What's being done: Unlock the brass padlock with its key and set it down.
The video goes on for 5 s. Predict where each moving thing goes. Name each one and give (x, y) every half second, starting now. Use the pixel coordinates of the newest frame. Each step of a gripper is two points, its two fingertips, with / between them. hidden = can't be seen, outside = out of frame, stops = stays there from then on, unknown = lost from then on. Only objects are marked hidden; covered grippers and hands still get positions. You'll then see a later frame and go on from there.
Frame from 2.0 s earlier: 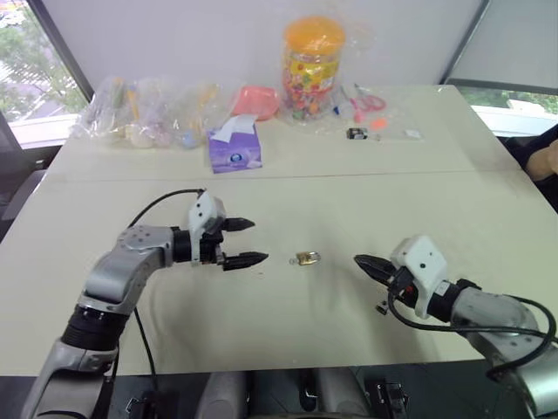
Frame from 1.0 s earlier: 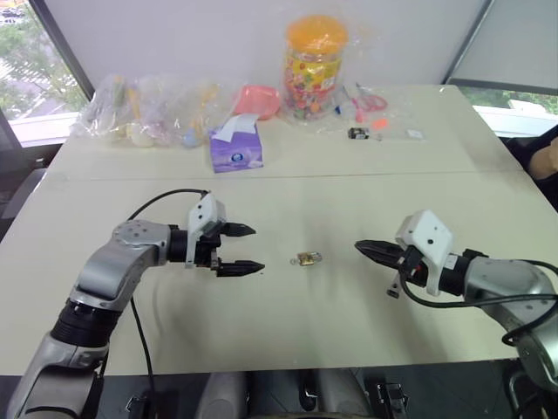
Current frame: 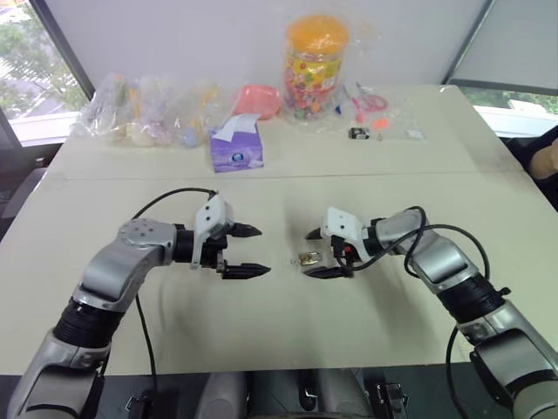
brass padlock: (310, 258) (305, 252) (305, 210) (305, 200) stops
small metal key: (296, 261) (293, 252) (291, 208) (291, 197) (290, 197) (290, 198) stops
left gripper: (262, 233)/(271, 269) (262, 228)/(272, 261) (281, 195)/(290, 210) (288, 195)/(293, 200) (290, 193)/(297, 206) (293, 192)/(299, 206) (296, 197)/(298, 201) (296, 197)/(298, 201) (292, 194)/(296, 201) (292, 197)/(295, 201) (296, 197)/(298, 200)
right gripper: (305, 237)/(303, 272) (299, 243)/(297, 256) (299, 200)/(296, 213) (300, 189)/(297, 203) (298, 189)/(297, 203) (297, 189)/(297, 203) (299, 189)/(297, 203) stops

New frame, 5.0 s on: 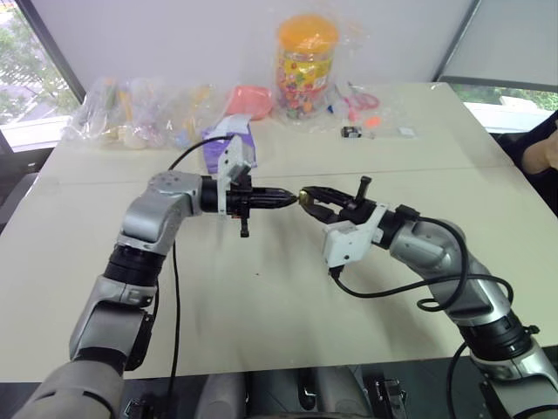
brass padlock: (308, 198) (315, 194) (305, 203) (306, 202) (306, 201) (312, 203) (301, 203) (300, 205) (301, 209) stops
small metal key: (295, 198) (302, 192) (290, 203) (291, 203) (291, 202) (294, 203) (282, 203) (283, 203) (284, 207) stops
left gripper: (296, 197)/(298, 200) (304, 190)/(304, 193) (291, 186)/(296, 189) (297, 191)/(303, 197) (304, 197)/(310, 203) (306, 203)/(310, 206) (294, 202)/(297, 205) (294, 203)/(297, 206) (294, 206)/(298, 211) stops
right gripper: (303, 188)/(300, 202) (310, 183)/(308, 197) (299, 194)/(297, 207) (299, 193)/(298, 207) (299, 191)/(298, 207) (301, 178)/(296, 223) (336, 178)/(327, 192) (313, 195)/(310, 199) (318, 206)/(315, 208) (325, 211)/(323, 214) (315, 208)/(313, 212)

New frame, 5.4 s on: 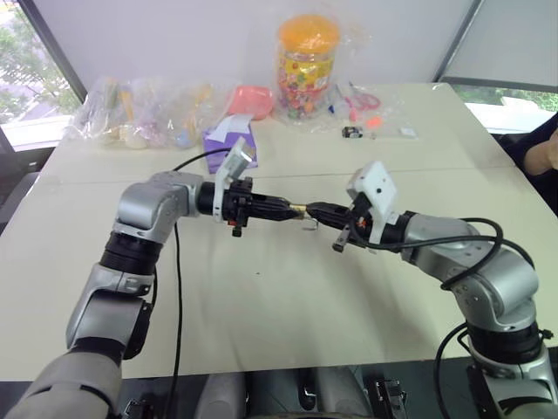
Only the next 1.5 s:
brass padlock: (303, 216) (303, 223) (313, 239) (310, 238)
small metal key: (285, 209) (285, 217) (298, 239) (295, 241)
left gripper: (296, 209)/(299, 214) (296, 217)/(299, 223) (311, 237)/(316, 242) (285, 227)/(298, 245)
right gripper: (308, 205)/(306, 209) (339, 230)/(337, 232) (374, 217)/(371, 220) (369, 230)/(366, 233)

